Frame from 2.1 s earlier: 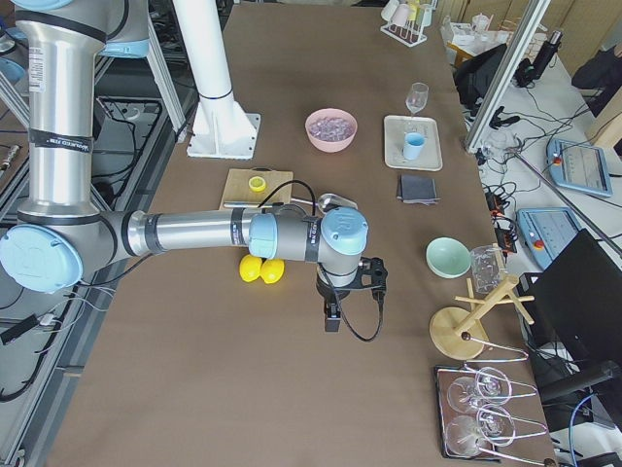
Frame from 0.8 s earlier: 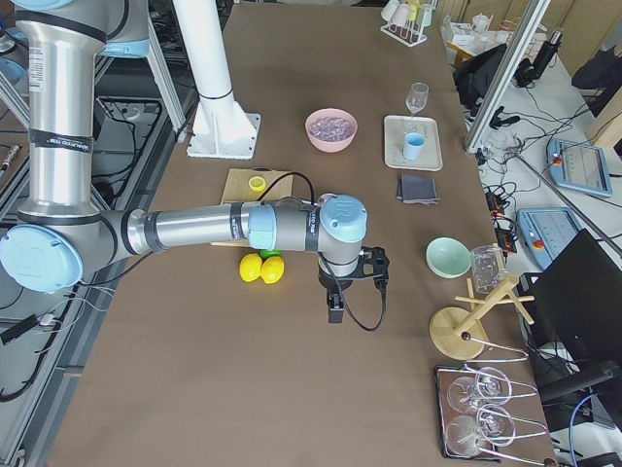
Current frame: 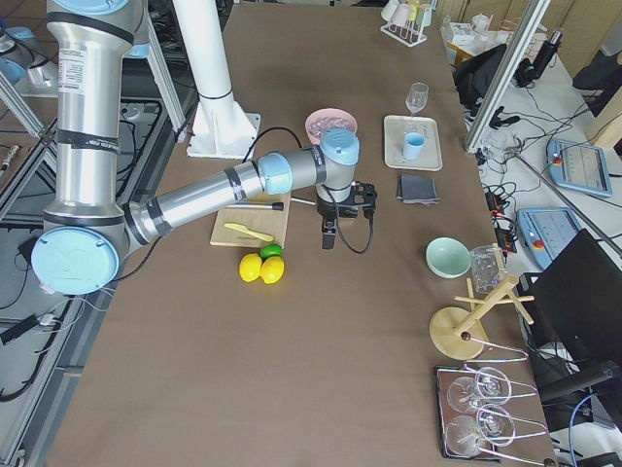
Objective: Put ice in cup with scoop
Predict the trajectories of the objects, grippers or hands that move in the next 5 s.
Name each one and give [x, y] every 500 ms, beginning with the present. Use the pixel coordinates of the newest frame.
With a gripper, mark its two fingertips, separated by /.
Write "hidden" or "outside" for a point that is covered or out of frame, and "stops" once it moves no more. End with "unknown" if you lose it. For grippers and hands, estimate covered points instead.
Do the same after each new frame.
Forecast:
metal scoop: [330, 204] [330, 204] [330, 204] [330, 204] [330, 204] [330, 204] [330, 204] [330, 204] [330, 203] [333, 198] [339, 189]
robot's left gripper: [337, 2]/[331, 7] [336, 26]/[324, 28] [333, 59]/[315, 58] [326, 88]/[307, 86] [320, 101]/[300, 100] [317, 108]/[296, 107] [325, 111]/[304, 112] [338, 110]/[318, 112] [342, 107]/[322, 110] stops
robot's right gripper: [328, 225]/[328, 252] [320, 189]/[318, 212] [314, 185]/[312, 205] [308, 189]/[305, 208] [304, 193]/[301, 210] [303, 195]/[300, 211] [303, 197]/[299, 210] [301, 202]/[300, 206] [300, 203]/[299, 207] [302, 197]/[302, 202] [321, 199]/[324, 203]

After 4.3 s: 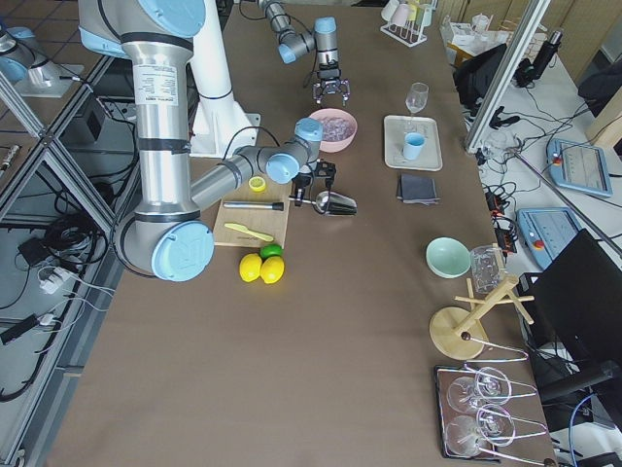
metal scoop: [329, 202] [336, 193] [342, 184] [347, 174] [337, 157] [327, 140] [320, 128] [318, 126] [316, 125] stops
robot's right gripper: [299, 200]/[298, 205] [313, 197]/[314, 202] [322, 198]/[324, 202] [322, 185]/[326, 188] [320, 165]/[326, 167] [310, 141]/[316, 143] [300, 124]/[305, 126] [299, 118]/[304, 120] [300, 122]/[304, 124] [297, 125]/[302, 127] [294, 126]/[298, 127]

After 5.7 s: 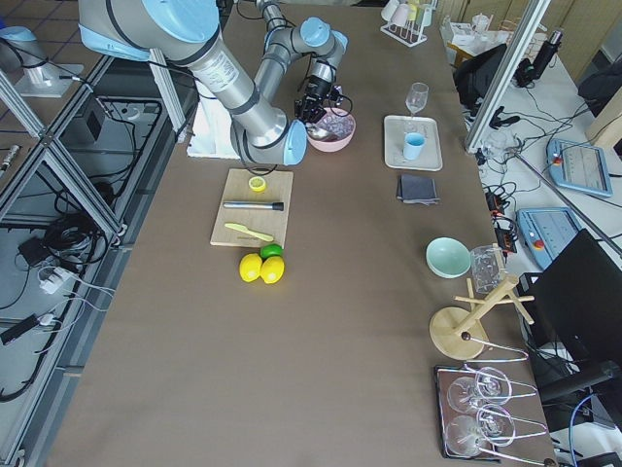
metal scoop: [315, 131] [316, 133] [317, 135] [318, 137] [319, 138] [320, 138] [321, 137] [321, 136] [322, 134] [321, 126] [320, 119]
robot's right gripper: [298, 131]/[302, 133] [301, 135]/[305, 136] [303, 140]/[307, 142] [304, 146]/[308, 148] [305, 147]/[309, 149] [307, 150]/[311, 152] [307, 150]/[311, 152] [307, 149]/[312, 151] [305, 147]/[309, 149] [298, 144]/[303, 147] [293, 140]/[297, 143]

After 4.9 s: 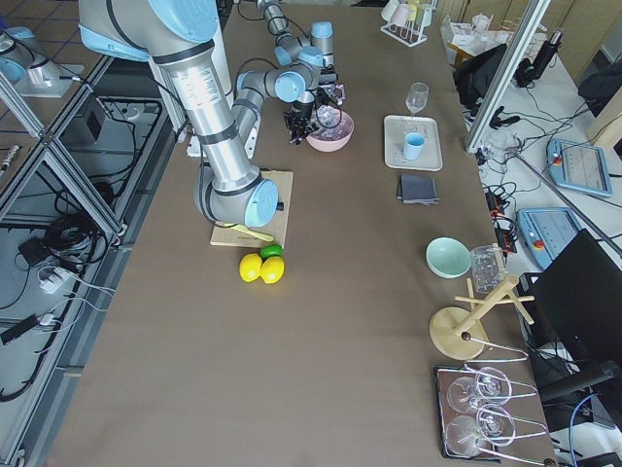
metal scoop: [320, 120] [322, 114] [325, 109] [330, 109] [334, 110] [342, 113] [356, 121] [379, 126] [392, 123] [406, 119] [398, 123]
robot's left gripper: [337, 111]/[317, 113] [337, 111]/[317, 113] [337, 111]/[317, 113] [337, 108]/[316, 110] [337, 98]/[316, 99] [342, 84]/[322, 85] [353, 53]/[334, 55] [353, 24]/[336, 25] outside outside outside
robot's right gripper: [293, 141]/[297, 144] [293, 135]/[297, 138] [300, 129]/[303, 132] [308, 126]/[311, 129] [311, 127]/[314, 130] [317, 131]/[320, 135] [335, 135]/[338, 139] [357, 129]/[359, 133] [377, 123]/[379, 127] [380, 118]/[382, 122] [372, 119]/[375, 122]

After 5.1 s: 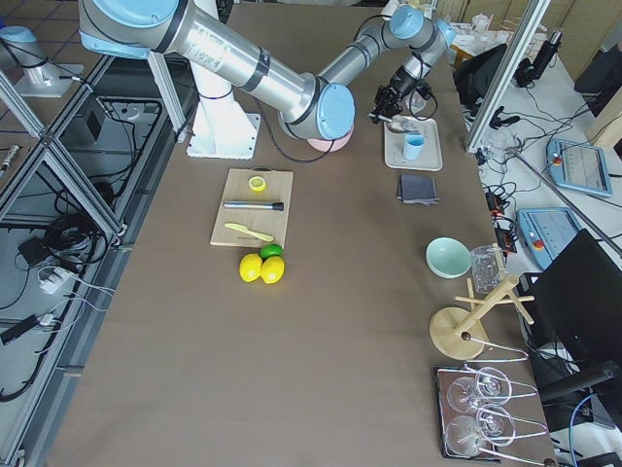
metal scoop: [397, 124] [392, 124] [387, 124] [383, 127] [381, 131] [374, 138] [362, 149] [352, 160] [347, 171] [342, 182] [337, 189]
robot's right gripper: [371, 119]/[373, 123] [363, 119]/[365, 123] [362, 119]/[364, 123] [362, 119]/[365, 123] [360, 122]/[363, 125] [346, 138]/[349, 141] [324, 158]/[326, 162] [320, 158]/[321, 163] [320, 169]/[319, 173] [307, 184]/[306, 188] [300, 194]/[299, 198]

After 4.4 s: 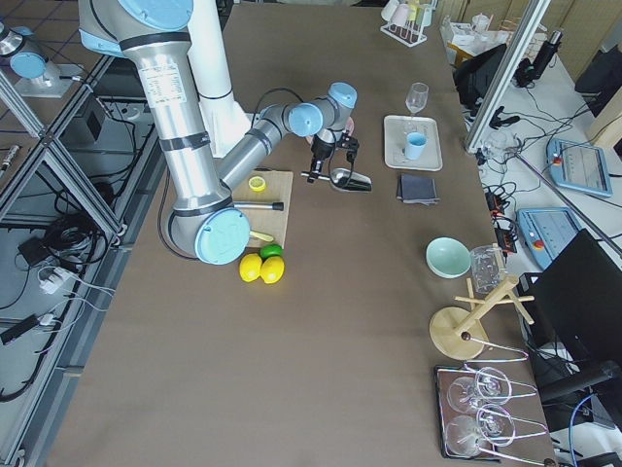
metal scoop: [343, 180] [338, 187] [334, 195] [330, 201] stops
robot's right gripper: [309, 181]/[308, 185] [301, 192]/[301, 196] [299, 199]/[298, 203] [298, 200]/[298, 204] [300, 197]/[298, 210] [302, 193]/[299, 211] [309, 185]/[308, 203] [330, 183]/[328, 201] [343, 203]/[343, 222] [336, 255]/[337, 281] [323, 300]/[321, 333]

